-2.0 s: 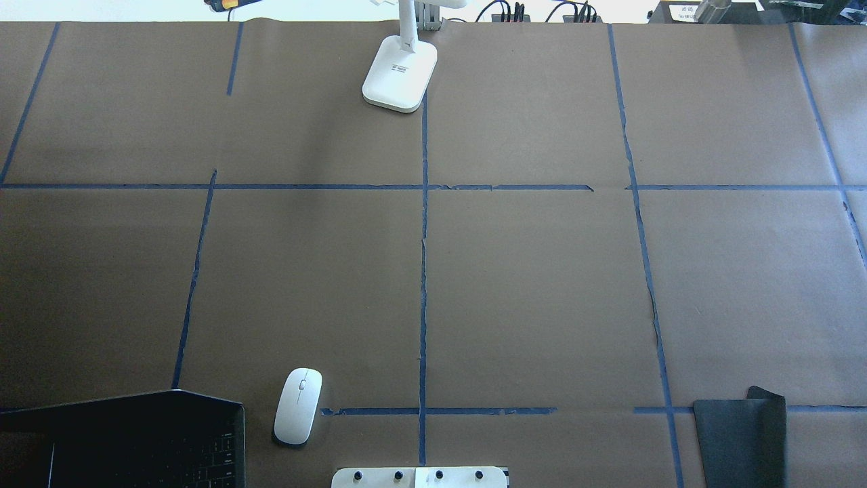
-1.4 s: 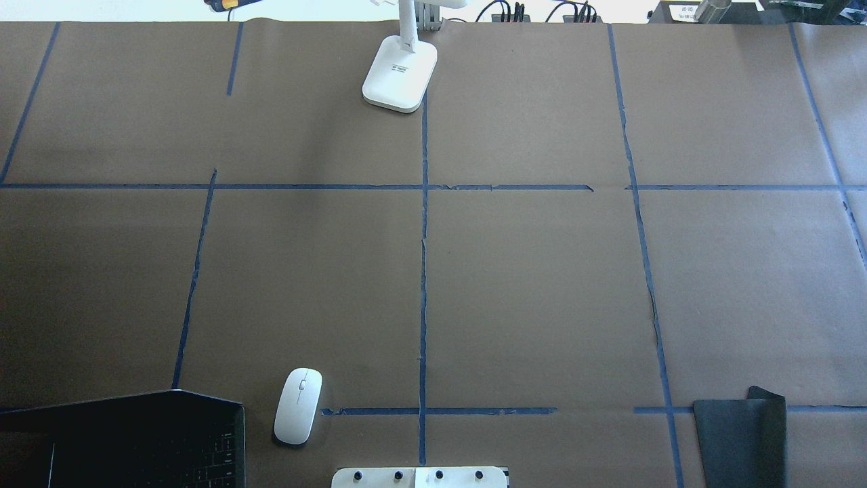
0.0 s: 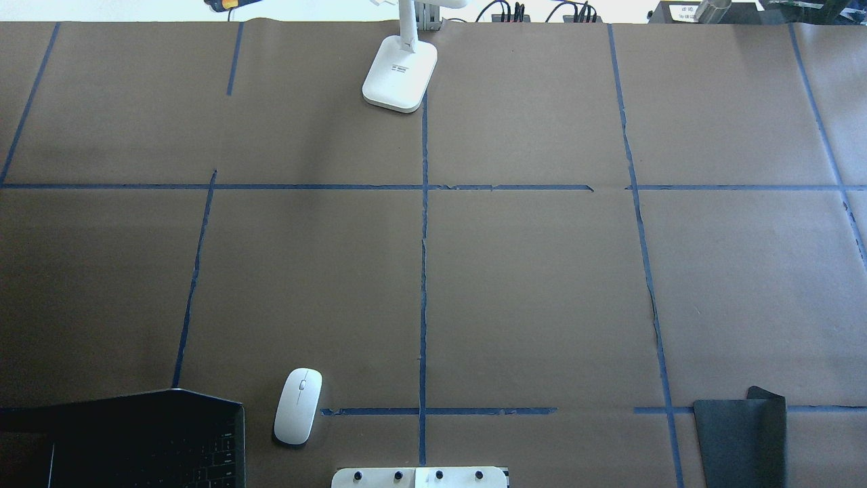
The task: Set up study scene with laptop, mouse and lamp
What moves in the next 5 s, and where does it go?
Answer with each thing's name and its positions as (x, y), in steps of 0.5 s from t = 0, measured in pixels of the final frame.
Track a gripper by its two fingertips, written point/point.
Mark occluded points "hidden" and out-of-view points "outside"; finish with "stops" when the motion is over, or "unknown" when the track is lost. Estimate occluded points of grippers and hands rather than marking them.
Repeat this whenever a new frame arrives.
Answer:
gray laptop: (134, 453) (134, 453) (134, 453) (134, 453) (134, 453) (134, 453) (145, 438) (131, 408) (139, 359) (193, 290) (268, 215)
robot's left gripper: outside (70, 209)/(87, 254) (73, 295)/(73, 359) (37, 338)/(27, 407) (40, 367)/(27, 436) (65, 391)/(57, 447) (85, 388)/(83, 400) (74, 350)/(74, 354) (54, 284)/(54, 288) (156, 199)/(155, 202) (253, 124)/(253, 127)

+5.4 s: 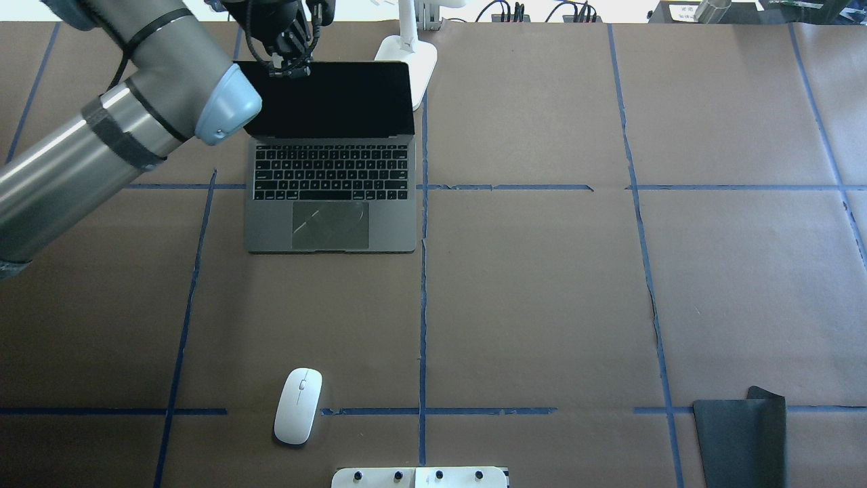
robot's left gripper: (314, 78)/(314, 81) (318, 62)/(317, 83) (254, 48)/(255, 84) (119, 77)/(133, 120) (9, 118)/(34, 158) outside outside outside outside outside outside
robot's right gripper: outside outside outside outside outside outside outside (852, 327)/outside (817, 362)/outside (775, 401)/(829, 409) (763, 420)/(817, 427)

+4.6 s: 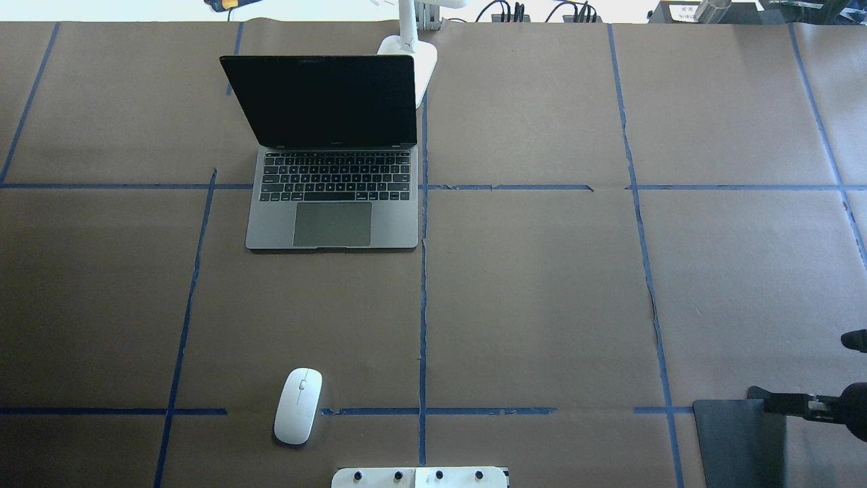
dark mouse pad: (742, 445) (742, 445) (739, 445) (720, 439) (672, 395) (598, 320) (518, 260) (473, 222) (459, 204) stops
robot's right gripper: (772, 404)/(826, 413) (762, 420)/(815, 427) (764, 420)/(784, 423) (754, 411)/(755, 411) (707, 358)/(708, 359) (624, 281)/(624, 282) (539, 221)/(540, 222) (490, 177)/(490, 178) (481, 163)/(494, 168) (517, 147)/(560, 157) (624, 147)/(675, 141)

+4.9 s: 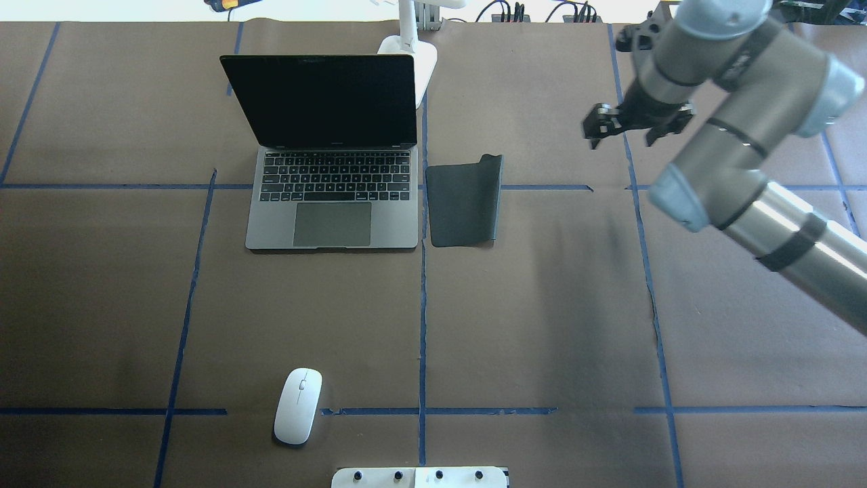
white computer mouse: (298, 405) (298, 405) (298, 405) (298, 405) (298, 405) (298, 405) (302, 399) (317, 374) (332, 348) (380, 290) (432, 227)
robot's left gripper: outside (23, 210)/(66, 227) (131, 253)/(180, 265) (215, 324)/(266, 336) (246, 398)/(299, 410) (261, 426)/(313, 439) (276, 427)/(325, 439) (283, 410)/(317, 418) (309, 370)/(344, 376) (378, 301)/(413, 304) (425, 235)/(459, 235)
robot's right gripper: (597, 146)/(647, 144) (758, 168)/(807, 151) outside outside outside outside outside outside outside stops

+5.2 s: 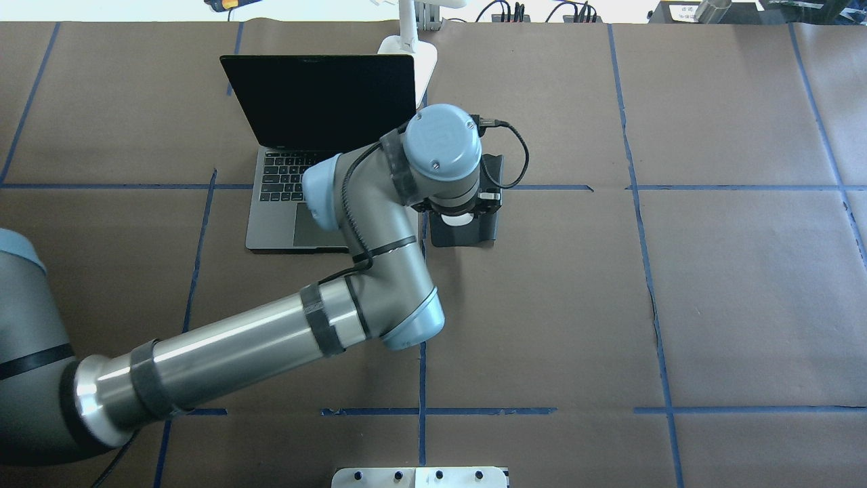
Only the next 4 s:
robot's left gripper: (442, 213)/(475, 214) (454, 203)/(486, 204) (454, 205)/(492, 206) (440, 208)/(489, 208) (352, 224)/(404, 230) (216, 207)/(267, 220) (16, 170)/(66, 192) outside outside

